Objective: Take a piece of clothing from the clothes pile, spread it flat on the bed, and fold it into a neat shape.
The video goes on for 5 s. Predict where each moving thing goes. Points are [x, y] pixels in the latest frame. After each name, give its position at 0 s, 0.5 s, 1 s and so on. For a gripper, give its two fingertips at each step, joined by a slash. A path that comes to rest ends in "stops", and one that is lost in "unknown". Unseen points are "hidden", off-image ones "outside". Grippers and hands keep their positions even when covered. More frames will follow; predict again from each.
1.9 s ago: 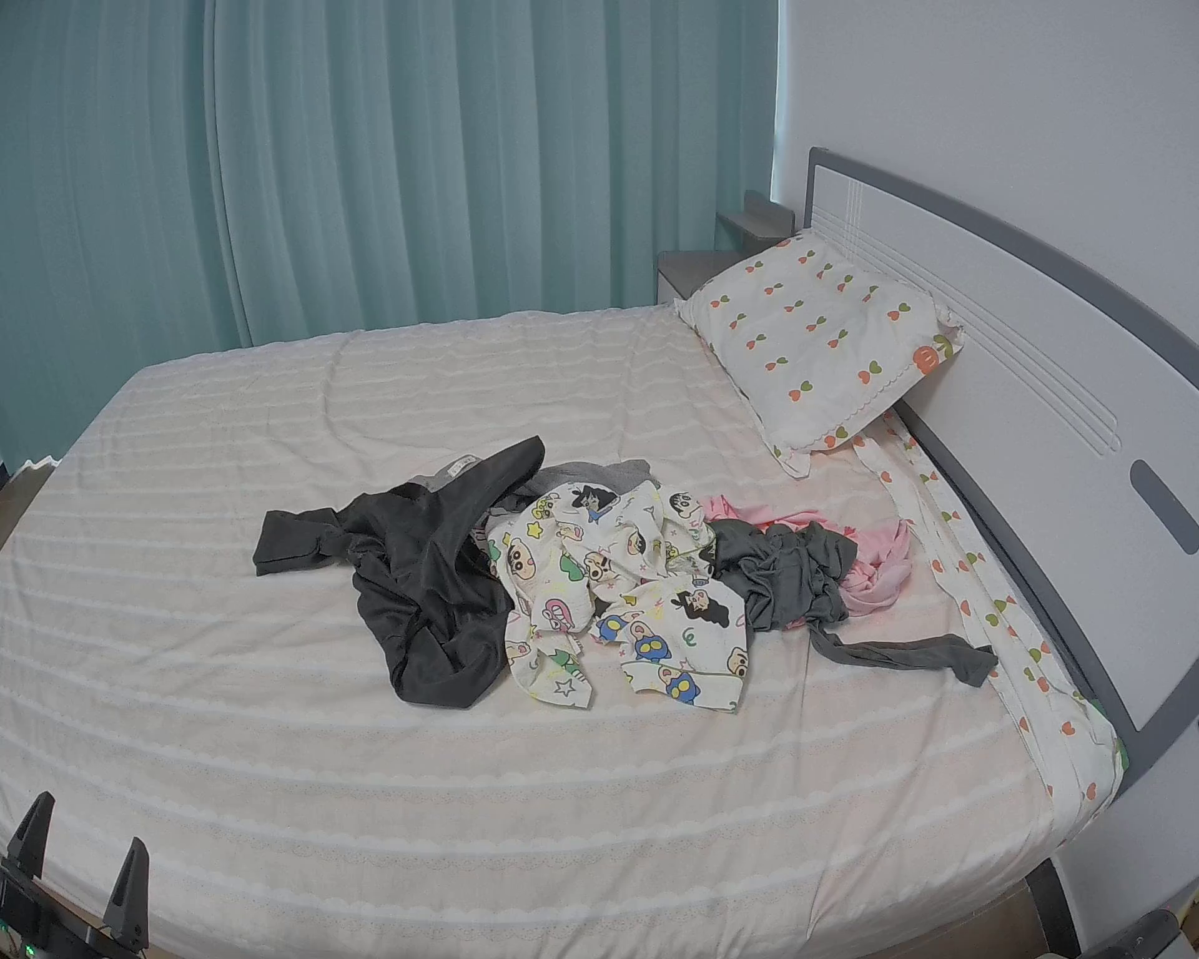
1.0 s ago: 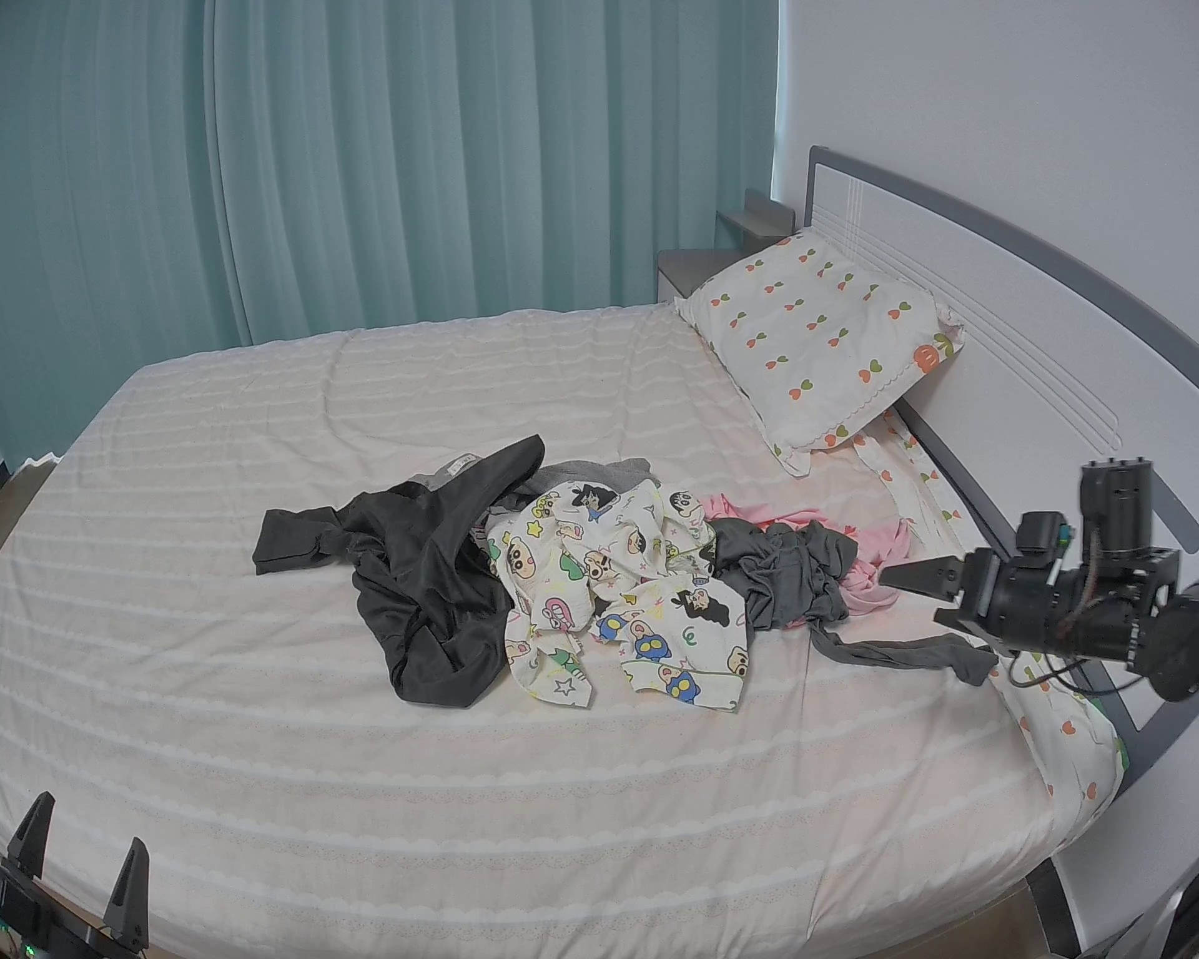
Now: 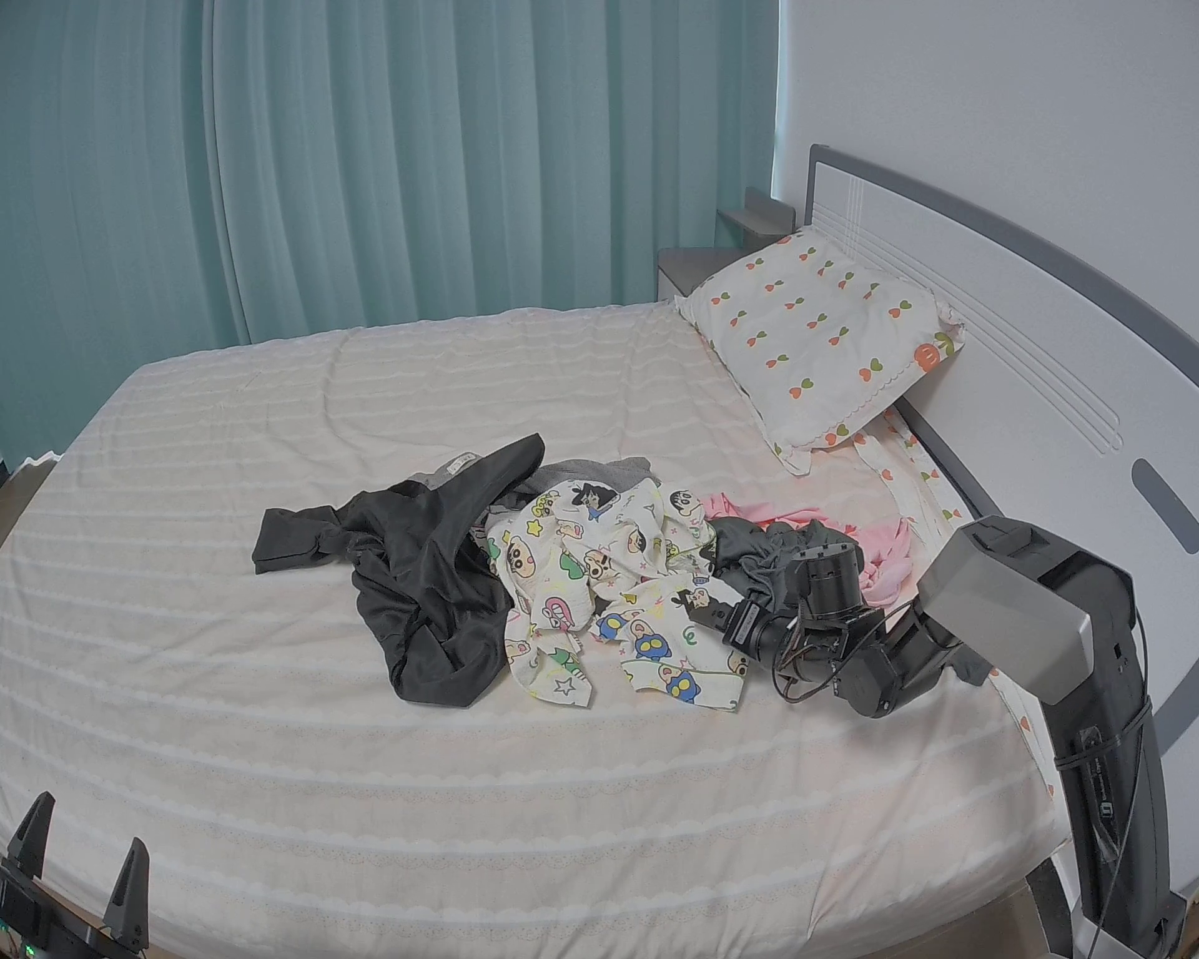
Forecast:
white cartoon-print pajama shirt: [616, 584] [613, 583] [616, 592] [627, 616] [636, 639] [632, 656] [628, 674] stops
dark gray long-sleeved top: [787, 590] [787, 590] [786, 594] [786, 605] [784, 620] [780, 648] [776, 676] stops
robot's right gripper: [693, 615]/[749, 650] [658, 636]/[700, 658] [704, 636]/[707, 638] [730, 674]/[734, 676] [742, 703]/[744, 705] [773, 713]/[776, 714] [742, 767]/[799, 776] [768, 785]/[832, 789] [778, 815]/[842, 815] [743, 816]/[809, 811] [699, 790]/[766, 786]

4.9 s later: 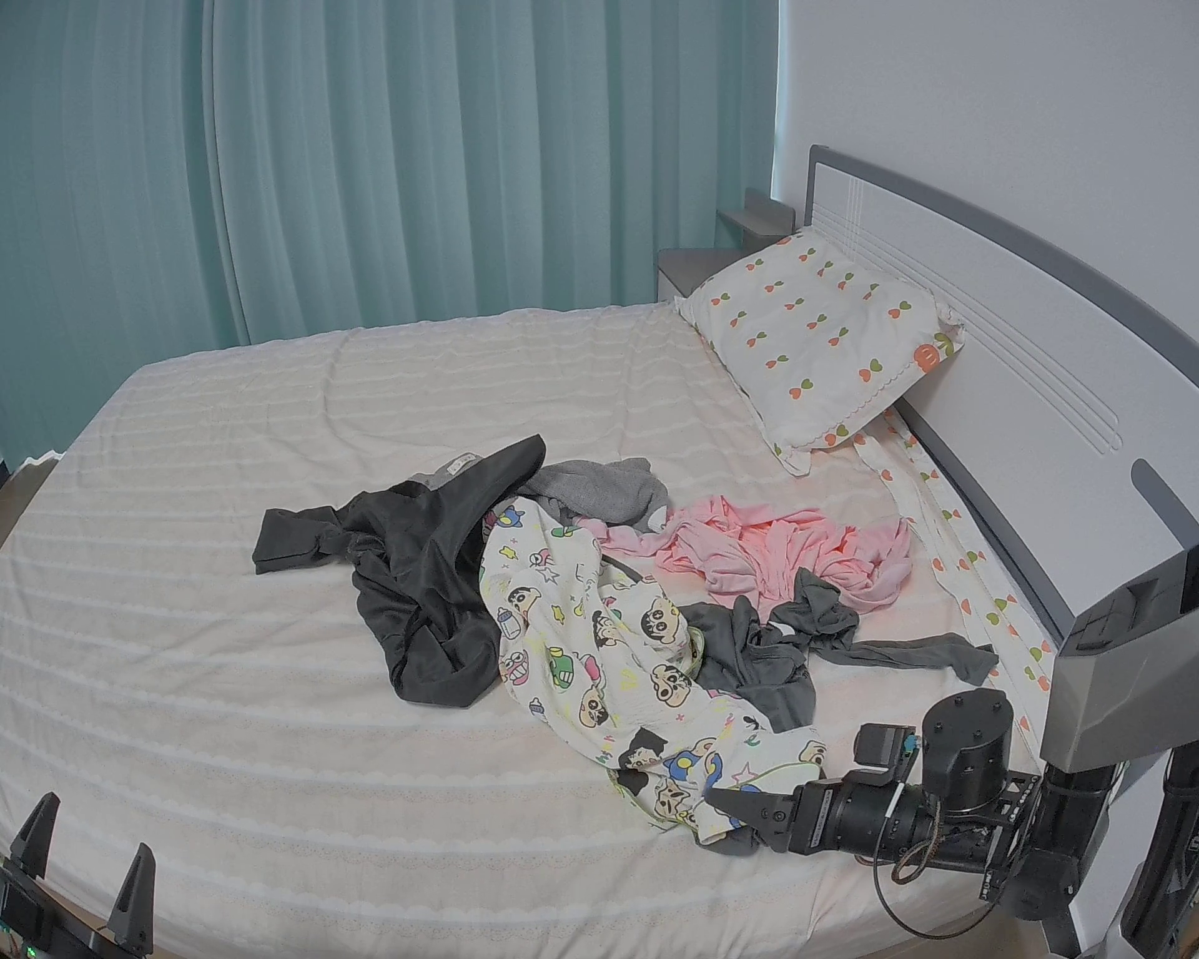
white cartoon-print pajama shirt: [628, 678] [628, 678] [624, 678] [623, 673] [622, 666] [628, 651] [653, 626] [669, 638] [685, 649] [693, 651] [707, 652]
dark gray long-sleeved top: [776, 682] [776, 682] [776, 682] [776, 701] [774, 720] [772, 736] stops
robot's left gripper: [58, 798]/[145, 847] [58, 798]/[145, 847] [58, 798]/[145, 847] [57, 798]/[144, 846] [18, 698]/[87, 758] [251, 712]/[333, 787] [409, 764]/[496, 822] [472, 720]/[561, 758] [515, 678]/[603, 698] [546, 654]/[619, 665] [544, 657]/[547, 657]
robot's right gripper: [707, 789]/[773, 785] [690, 809]/[759, 804] [705, 815]/[724, 814] [734, 806]/[736, 806] [739, 723]/[742, 723] [703, 576]/[705, 578] [761, 543]/[763, 545] [785, 556]/[786, 557] [786, 552]/[787, 554] [795, 545]/[796, 546] [835, 527]/[836, 529]

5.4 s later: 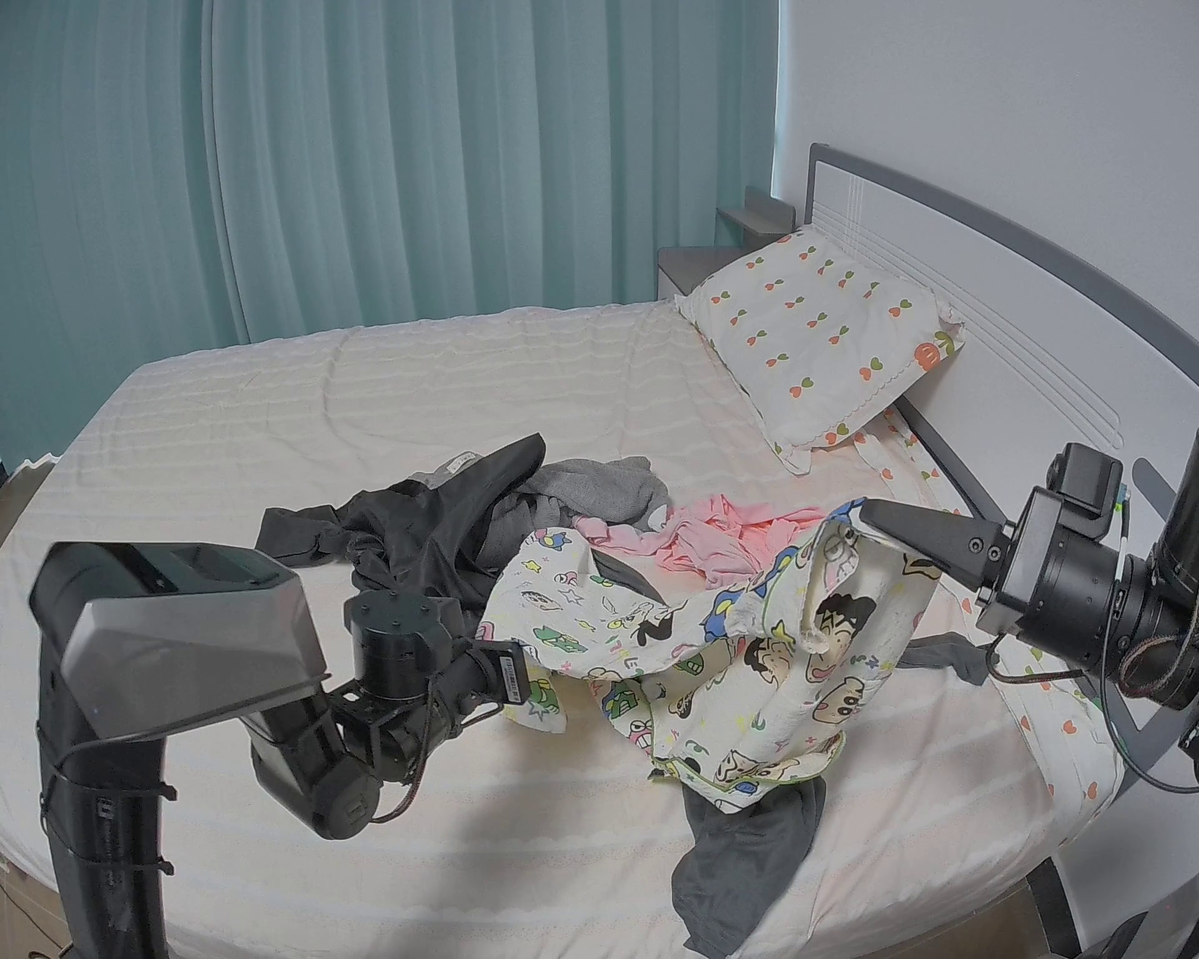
white cartoon-print pajama shirt: [717, 654] [684, 617] [618, 562] [598, 571] [578, 581] [558, 590] [558, 579] [565, 602] [577, 611] [579, 620] [581, 622]
dark gray long-sleeved top: [772, 736] [772, 736] [772, 736] [769, 718] [767, 700] [764, 682] [803, 637] [836, 620] [851, 640] [870, 660] [885, 658]
robot's left gripper: [498, 623]/[502, 623] [400, 521]/[404, 520] [294, 396]/[298, 394] [224, 394]/[228, 392] [217, 422]/[220, 420] [209, 421]/[213, 419] [201, 404]/[204, 402] [221, 414]/[224, 412] [229, 427]/[232, 425] stops
robot's right gripper: [873, 503]/[874, 506] [913, 428]/[914, 431] [918, 305]/[918, 308] [917, 276]/[917, 280] [905, 317]/[905, 321] [902, 326]/[903, 330] [902, 325]/[903, 329] [897, 326]/[897, 330] stops

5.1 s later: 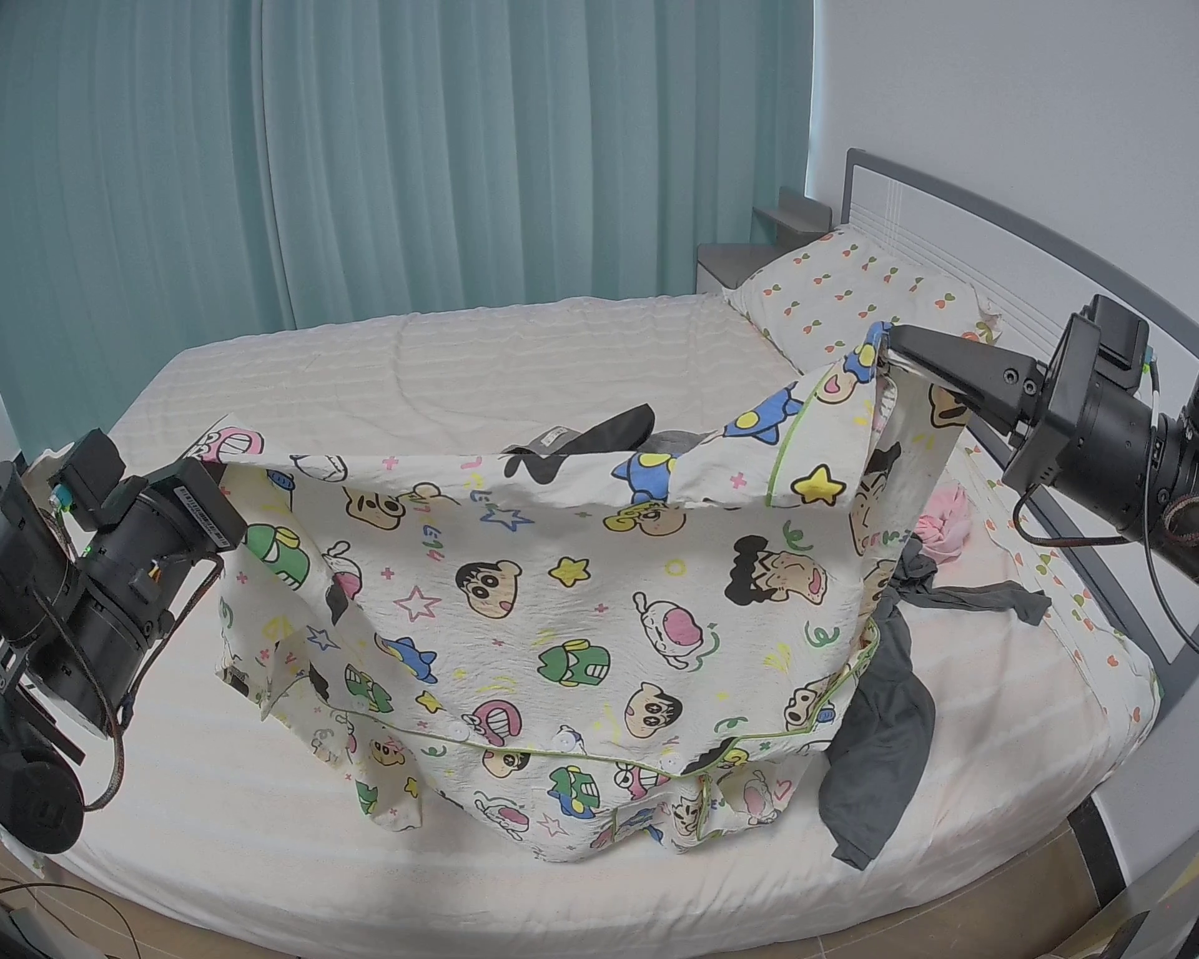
white cartoon-print pajama shirt: [581, 622] [564, 604] [546, 594] [530, 594] [529, 602] [532, 614] [533, 617] [526, 635] [531, 657] [546, 674] [553, 682]
dark gray long-sleeved top: [888, 657] [941, 648] [990, 638] [1032, 627] [1058, 619] [1056, 606] [1040, 576] [1030, 557] [1027, 553] [1027, 553] [1038, 567]
robot's left gripper: [226, 428]/[230, 426] [206, 425]/[209, 423] [193, 435]/[197, 433] [180, 421]/[183, 419] [177, 442]/[181, 440] [170, 463]/[174, 461] [136, 486]/[140, 485] [92, 459]/[95, 457] [115, 496]/[119, 495] [165, 529]/[168, 528] [208, 506]/[212, 505]
robot's right gripper: [894, 334]/[894, 338] [877, 314]/[878, 318] [864, 325]/[865, 329] [851, 335]/[852, 339] [856, 342]/[857, 346] [888, 370]/[888, 374] [980, 364]/[977, 368] [1044, 351]/[1041, 354] [1021, 353]/[1019, 357] [953, 414]/[952, 417] [917, 400]/[917, 403]

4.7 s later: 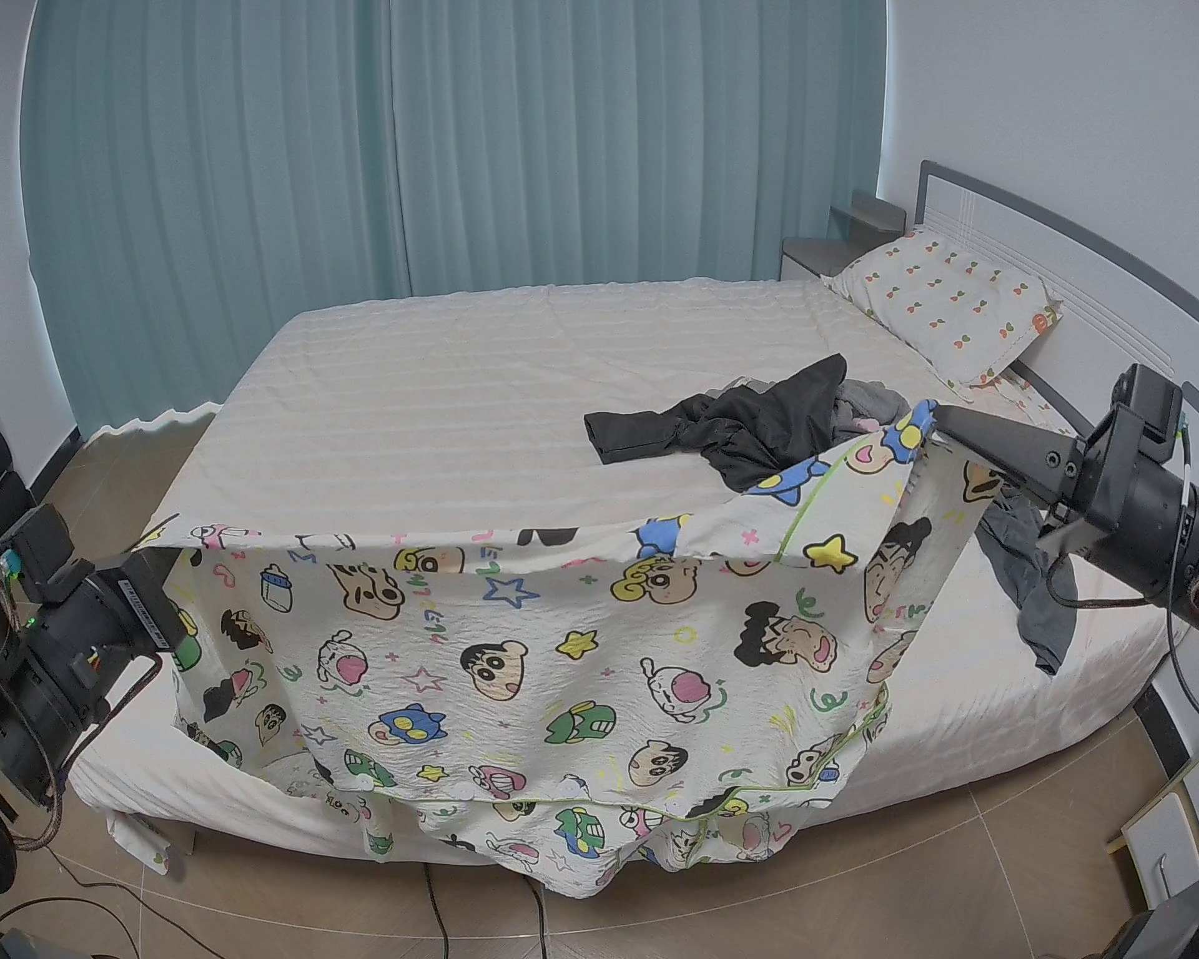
white cartoon-print pajama shirt: [551, 680] [555, 684] [571, 706] [571, 708] [571, 710] [562, 734] [551, 762] [543, 775] [536, 785] stops
dark gray long-sleeved top: [1027, 553] [1045, 577] [1064, 609] [1068, 616] [1071, 622] [1078, 640] stops
robot's left gripper: [184, 524]/[188, 523] [226, 507]/[230, 506] [276, 517]/[280, 516] [305, 506]/[309, 505] [314, 525]/[318, 523] [343, 555]/[346, 554] [359, 580]/[362, 579] [352, 586]/[356, 584] [318, 619]/[384, 591] [251, 600]/[311, 559] [253, 668]/[301, 603]
robot's right gripper: [936, 404]/[936, 406] [904, 399]/[905, 401] [877, 404]/[878, 406] [849, 405]/[850, 407] [838, 426]/[839, 428] [816, 468]/[817, 470] [778, 521]/[782, 525] [760, 534]/[800, 575] [782, 657]/[831, 687] [776, 770]/[832, 774] [741, 787]/[803, 785]

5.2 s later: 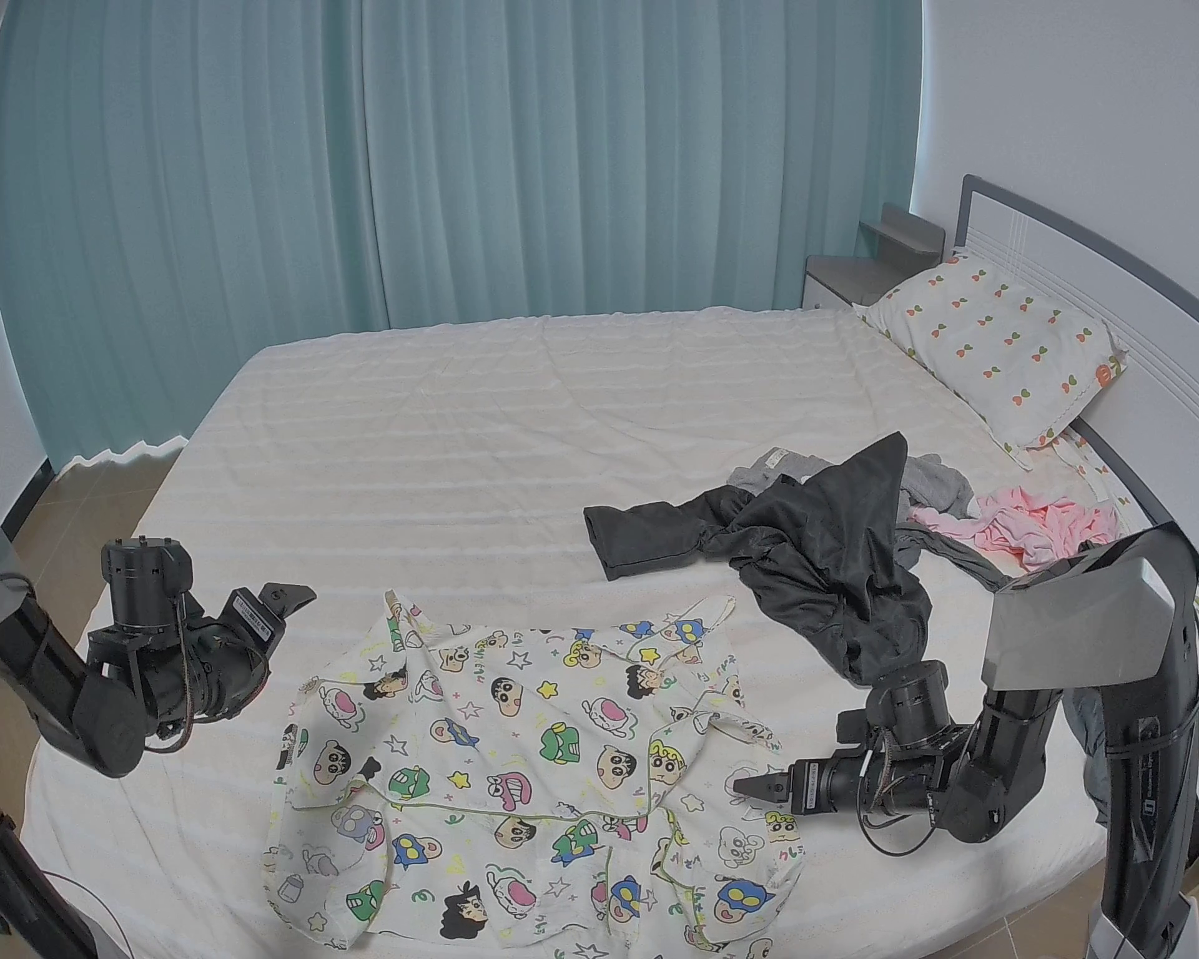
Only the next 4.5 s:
white cartoon-print pajama shirt: [536, 785] [536, 785] [543, 786] [553, 787] [581, 790] stops
robot's left gripper: [270, 669]/[311, 596] [281, 686]/[323, 613] [284, 690]/[326, 618] [291, 699]/[335, 628] [310, 724]/[359, 657] [341, 725]/[393, 661] [415, 704]/[483, 651] [430, 727]/[502, 684] [436, 699]/[503, 653] [362, 613]/[420, 566]
robot's right gripper: [736, 784]/[802, 781] [717, 801]/[780, 795] [755, 790]/[758, 790] [815, 762]/[818, 762] [870, 729]/[872, 729] [852, 694]/[910, 705] [844, 688]/[896, 715] stops

